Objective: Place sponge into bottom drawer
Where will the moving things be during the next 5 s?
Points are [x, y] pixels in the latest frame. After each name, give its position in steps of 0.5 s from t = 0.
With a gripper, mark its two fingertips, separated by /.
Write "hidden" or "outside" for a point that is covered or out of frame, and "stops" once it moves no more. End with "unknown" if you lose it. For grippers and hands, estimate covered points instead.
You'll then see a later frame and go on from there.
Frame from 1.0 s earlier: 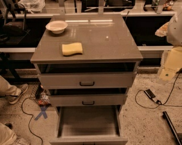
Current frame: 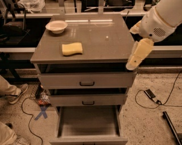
yellow sponge: [72, 49] [72, 49] [72, 49] [72, 49] [72, 49] [72, 49] [72, 49] [73, 49] [76, 47] [83, 50] [91, 56]
robot gripper: [130, 67]/[131, 58] [104, 58]/[105, 50] [89, 55]/[90, 46] [86, 55]/[87, 46] [85, 55]/[85, 45] [82, 56]/[82, 46] [79, 56]/[80, 45] [80, 53]/[80, 46] [83, 51]/[83, 45] [89, 55]/[90, 48] [97, 62]/[98, 55]

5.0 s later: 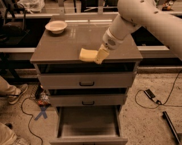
yellow sponge: [91, 56] [95, 62] [98, 69] [101, 77] [103, 88] [104, 100] [104, 106] [101, 114] [97, 120] [95, 121] [95, 121]
robot gripper: [97, 62]/[98, 55] [101, 69]/[102, 62] [105, 76]/[106, 69] [107, 84]/[109, 78] [108, 96]/[110, 89] [108, 107]/[110, 101] [107, 113]/[109, 107] [104, 121]/[106, 115] [100, 127]/[102, 122] [97, 128]/[99, 122] [96, 127]/[98, 122]

